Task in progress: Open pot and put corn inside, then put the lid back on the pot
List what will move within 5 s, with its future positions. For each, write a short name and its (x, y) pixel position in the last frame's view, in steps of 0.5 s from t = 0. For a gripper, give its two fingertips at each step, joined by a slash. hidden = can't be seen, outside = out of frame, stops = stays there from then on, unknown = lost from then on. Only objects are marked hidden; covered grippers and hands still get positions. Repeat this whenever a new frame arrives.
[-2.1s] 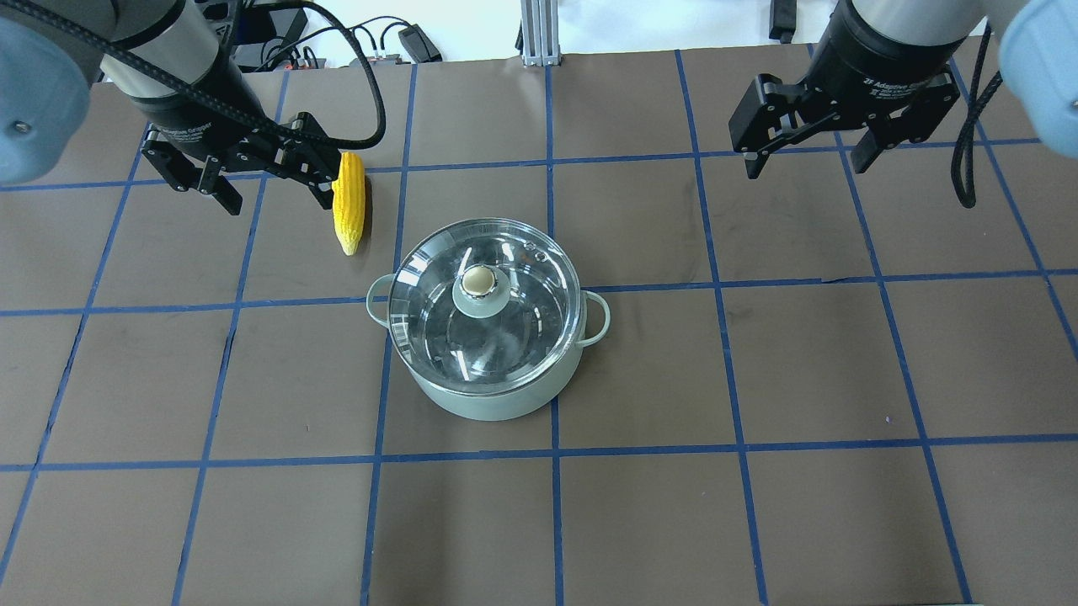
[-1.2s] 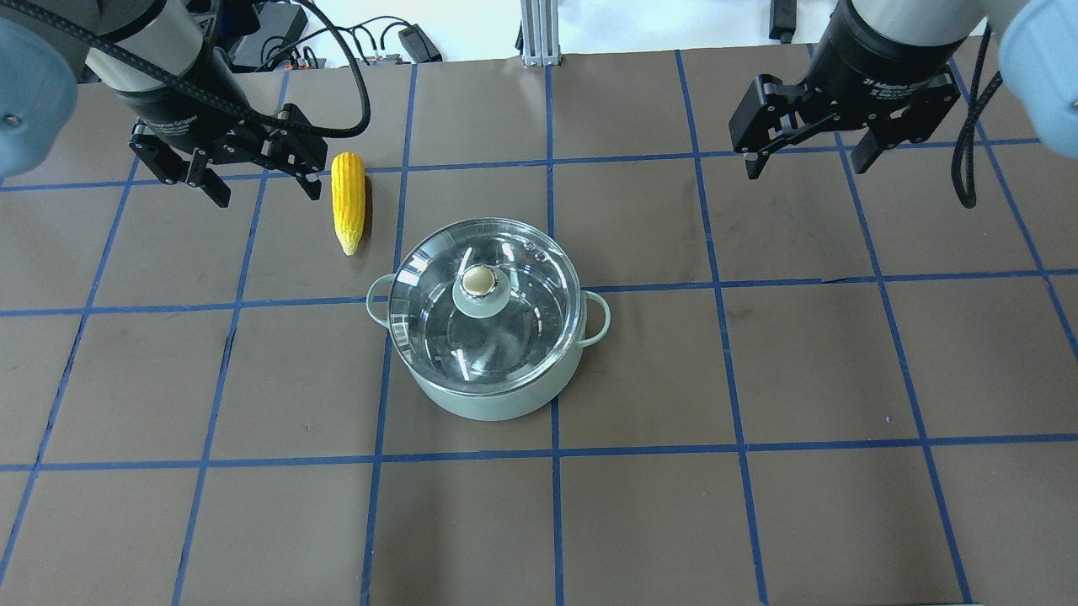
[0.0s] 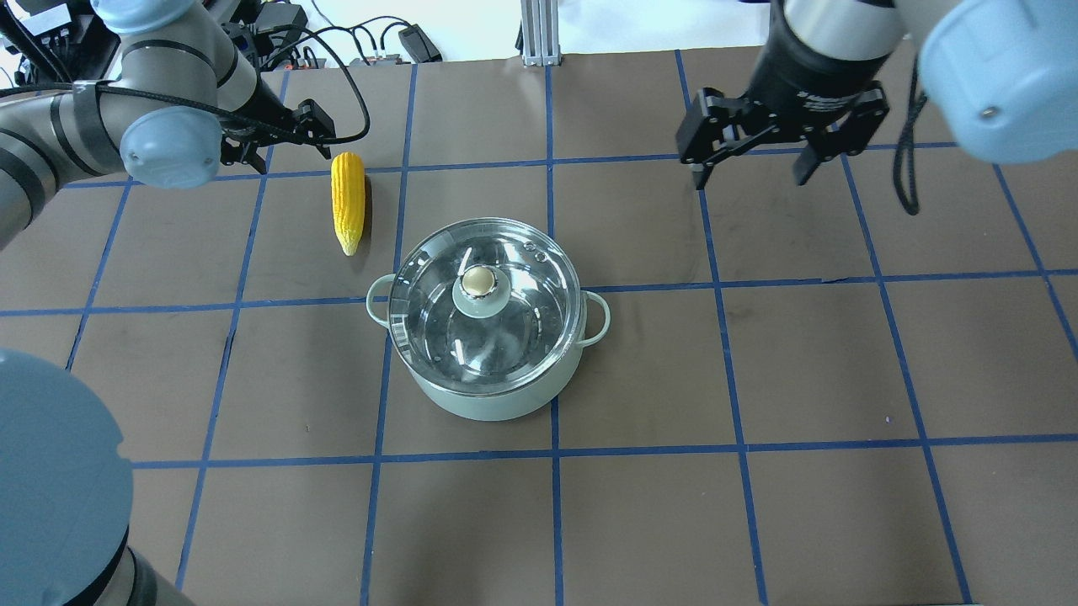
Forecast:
yellow corn cob: (349, 202) (349, 202) (349, 202) (349, 202) (347, 200) (343, 193) (352, 178) (361, 163) (412, 175) (449, 224) (468, 295)
glass pot lid with knob: (485, 305) (485, 305) (485, 305) (485, 305) (486, 305) (497, 301) (579, 275) (661, 249) (718, 238) (724, 243) (728, 249)
robot's left gripper: (273, 172)/(330, 158) (291, 187)/(344, 171) (305, 193)/(355, 176) (315, 201)/(364, 184) (332, 205)/(364, 193) (332, 190)/(356, 181) (311, 155)/(332, 147) (308, 139)/(331, 133) (418, 173)/(442, 169) (461, 253)/(485, 251) (463, 282)/(486, 280)
robot's right gripper: (664, 181)/(756, 178) (494, 220)/(573, 224) (454, 264)/(528, 266) (453, 274)/(524, 275) (462, 276)/(513, 277) (468, 275)/(506, 276) (472, 242)/(513, 245) (610, 187)/(659, 191) (694, 195)/(748, 199) (702, 204)/(756, 206) (702, 206)/(757, 207)

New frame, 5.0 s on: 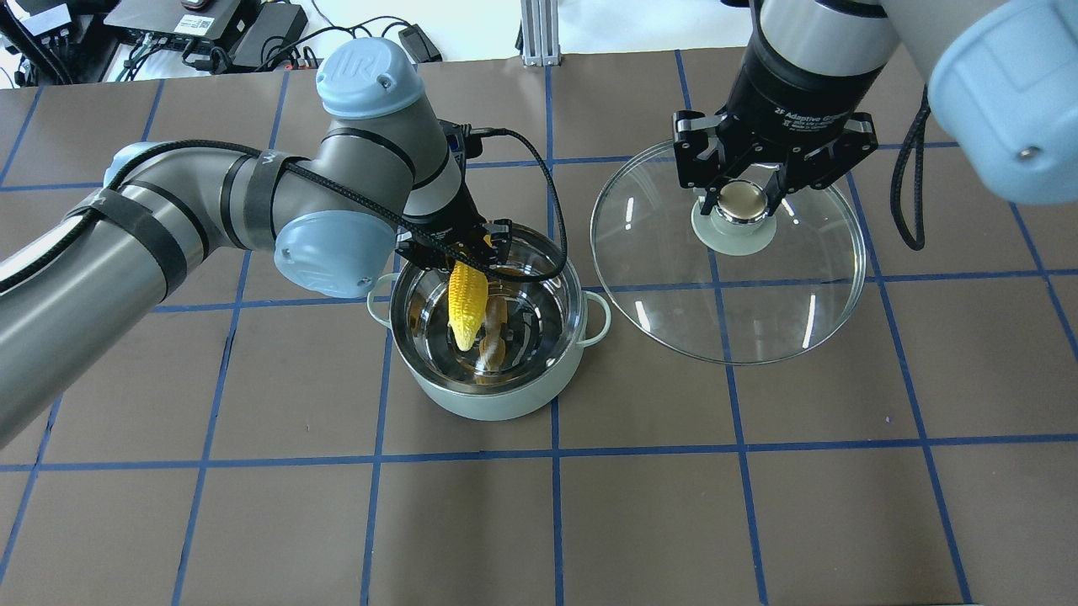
yellow corn cob: (468, 295) (487, 313) stops
glass pot lid with knob: (728, 249) (728, 249) (724, 250) (658, 266) (596, 279) (541, 287) (485, 295) stops
robot's left gripper: (463, 282)/(486, 280) (447, 286)/(502, 281) (421, 280)/(490, 276) (375, 201)/(450, 201) (297, 150)/(378, 155) (276, 143)/(358, 144) (256, 156)/(339, 159) (250, 174)/(333, 178) (240, 188)/(323, 192) (238, 204)/(321, 208) (238, 204)/(321, 208)
robot's right gripper: (702, 206)/(757, 207) (702, 206)/(757, 207) (702, 207)/(756, 208) (675, 218)/(730, 219) (549, 233)/(597, 234) (486, 245)/(528, 248) (461, 256)/(501, 261) (461, 263)/(500, 267) (461, 264)/(500, 268) stops

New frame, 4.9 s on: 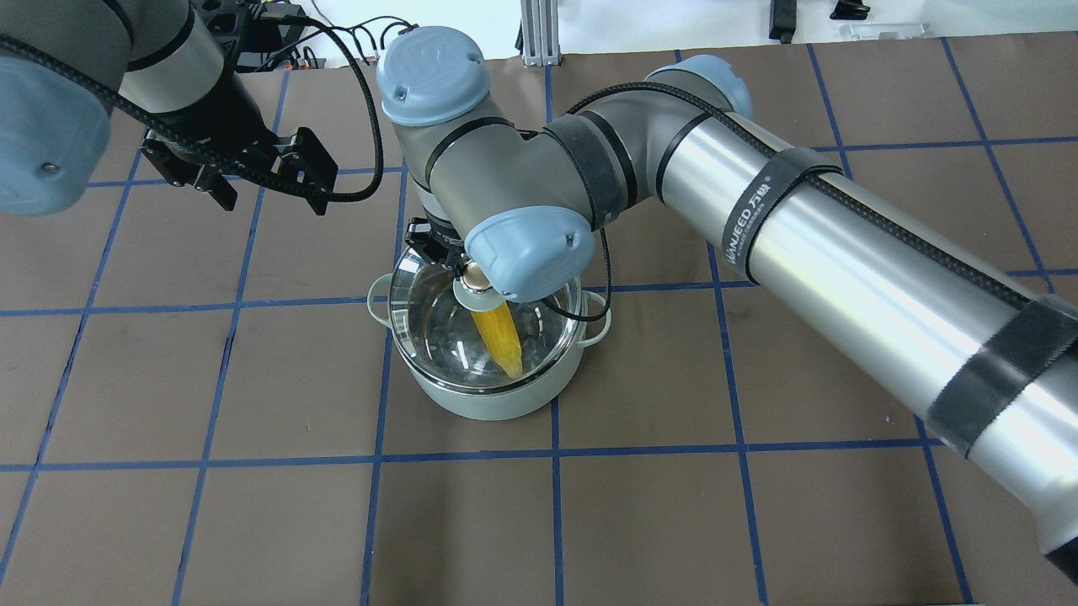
robot's right gripper: (467, 269)/(504, 273) (466, 274)/(503, 279) (461, 277)/(498, 283) (461, 278)/(499, 284) (462, 278)/(499, 283) (463, 277)/(501, 283) (464, 278)/(501, 284) (460, 280)/(505, 288) (456, 250)/(530, 261) (564, 201)/(652, 207) (711, 143)/(811, 151)

